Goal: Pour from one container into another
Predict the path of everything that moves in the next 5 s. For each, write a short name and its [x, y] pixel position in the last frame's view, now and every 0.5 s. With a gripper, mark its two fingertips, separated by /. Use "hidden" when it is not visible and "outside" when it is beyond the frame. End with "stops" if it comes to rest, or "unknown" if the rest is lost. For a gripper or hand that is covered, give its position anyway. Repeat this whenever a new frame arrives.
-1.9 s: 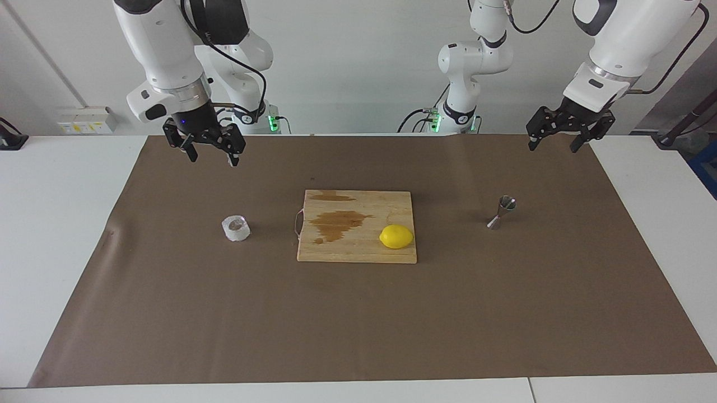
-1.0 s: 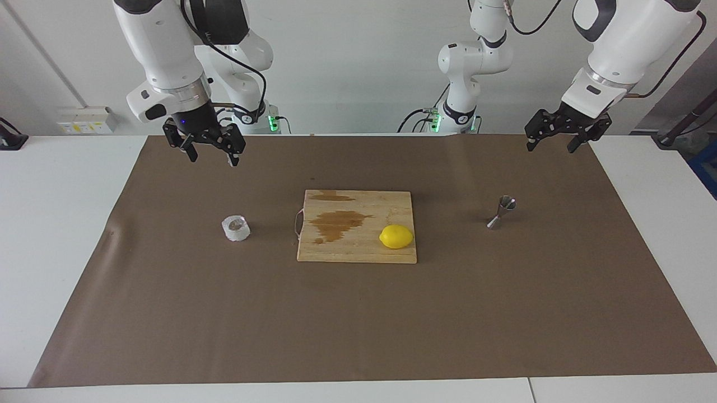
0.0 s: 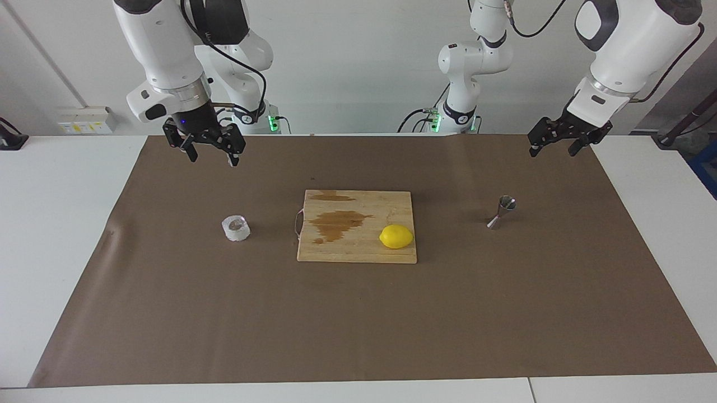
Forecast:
robot's left gripper: [535, 153]/[571, 152] [528, 175]/[555, 171] [519, 173]/[543, 167] [512, 162]/[535, 156] [518, 179]/[532, 170] [523, 193]/[527, 177] [529, 200]/[528, 181] [526, 201]/[525, 180] [527, 209]/[522, 181] [522, 209]/[517, 184] [522, 216]/[515, 191]

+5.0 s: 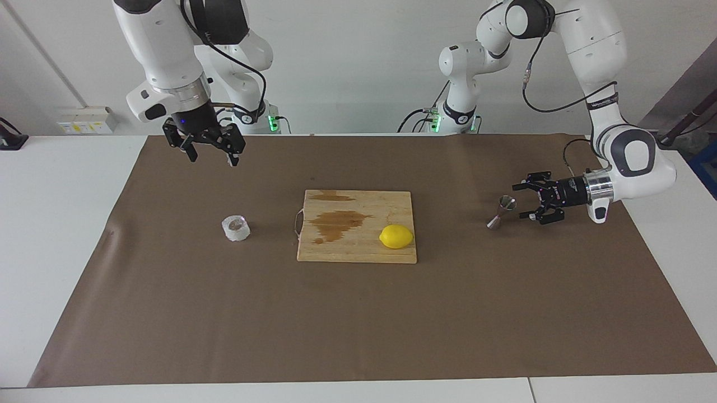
metal jigger: [501, 213] [501, 213] [501, 213] [501, 213] [501, 213] [501, 213] [500, 214] [487, 213] [464, 210] [442, 206] [393, 206]
robot's left gripper: [522, 216]/[515, 190] [521, 220]/[511, 194] [516, 221]/[507, 195] [515, 221]/[506, 195] [513, 220]/[505, 198] [509, 217]/[504, 203] [509, 217]/[504, 203] [505, 216]/[500, 203] [461, 211]/[458, 197] [435, 205]/[433, 191] [380, 210]/[376, 195]

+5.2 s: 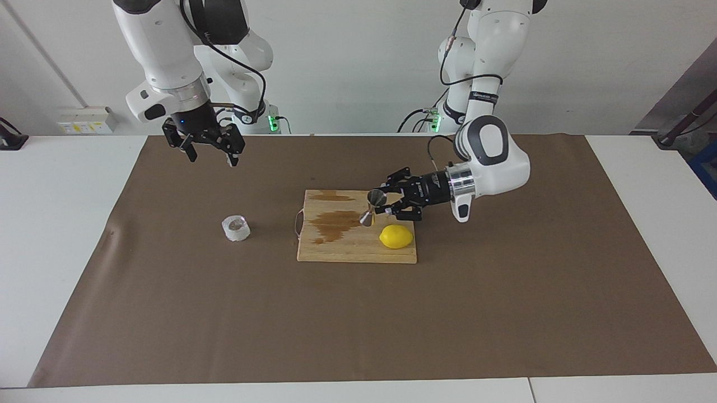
metal jigger: [372, 207] [336, 208] stops
robot's left gripper: [357, 212]/[353, 196] [337, 211]/[332, 198] [334, 209]/[329, 198] [333, 208]/[329, 197] [337, 211]/[330, 195] [338, 204]/[329, 184] [340, 191]/[335, 173] [353, 191]/[356, 174] [370, 190]/[380, 177] [397, 195]/[417, 185] [420, 188]/[446, 180]
robot's right gripper: [196, 159]/[234, 163] [196, 159]/[234, 163] [196, 159]/[234, 163] [196, 159]/[234, 163] [194, 157]/[232, 161] [191, 158]/[229, 162] [187, 163]/[227, 162] [187, 174]/[224, 158] [203, 198]/[223, 173] [222, 225]/[230, 200] [227, 237]/[234, 212]

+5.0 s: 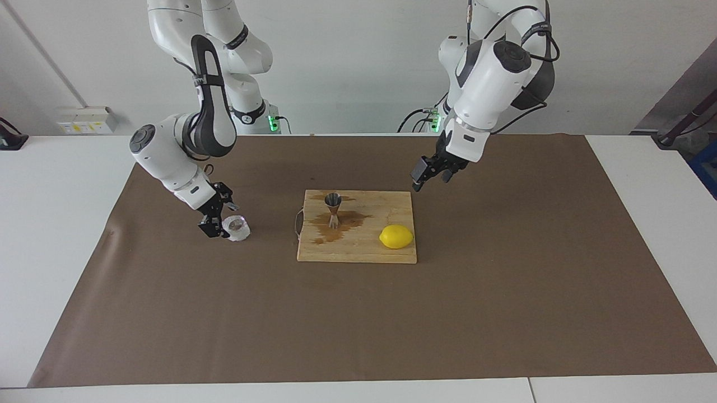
small translucent cup: [235, 228] [237, 226] [245, 226] [258, 228] [266, 225] [289, 215] [302, 206] [311, 202] [316, 199] stops
robot's left gripper: [417, 189]/[443, 181] [466, 178]/[494, 170] [518, 170]/[547, 161] [525, 160]/[554, 150] [525, 159]/[555, 150] [526, 158]/[558, 150] [527, 147]/[563, 145] [531, 146]/[568, 145] [534, 145]/[571, 145] stops
robot's right gripper: [226, 237]/[234, 212] [230, 236]/[237, 213] [237, 232]/[240, 223] [249, 231]/[250, 230] [252, 230]/[253, 230] [275, 219]/[275, 218] [290, 207]/[290, 206] [305, 201]/[305, 200] stops

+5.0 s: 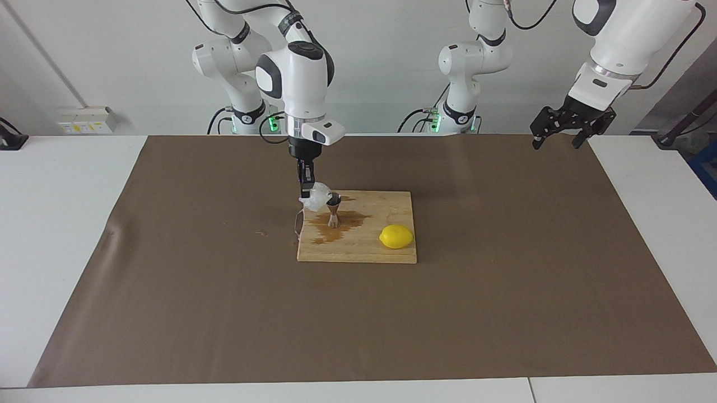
small translucent cup: [317, 197] [317, 195] [316, 194] [315, 194] [316, 193] [320, 190] [321, 189] [320, 189] [308, 192] [275, 205] [242, 218]
robot's right gripper: [306, 197]/[305, 197] [308, 193]/[308, 193] [306, 193]/[306, 193] [304, 193]/[304, 192] [303, 192]/[303, 191] [307, 190]/[307, 189] [310, 189]/[310, 188] [308, 189]/[308, 189] [296, 194]/[296, 193] [269, 207]/[269, 206] [231, 222]/[231, 222]

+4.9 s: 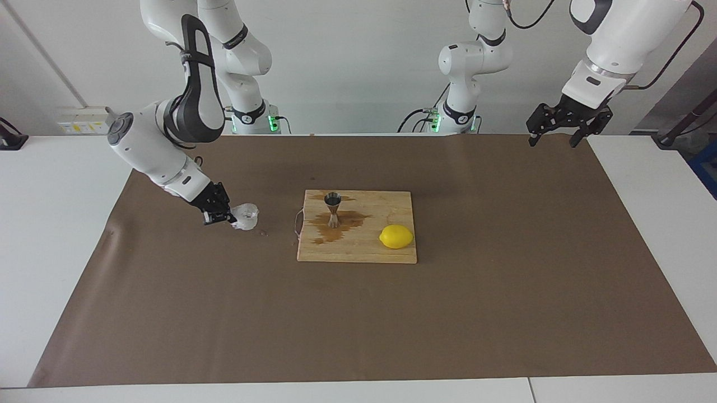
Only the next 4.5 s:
small translucent cup: [244, 217] [233, 222] [229, 224] [220, 221] [214, 222] stops
robot's right gripper: [237, 220]/[238, 219] [222, 226]/[222, 225] [219, 230]/[220, 223] [185, 238]/[195, 213] [153, 221]/[177, 196] [165, 211]/[204, 189] [188, 193]/[231, 184] [186, 171]/[228, 171] [183, 160]/[224, 162] [176, 156]/[216, 160]

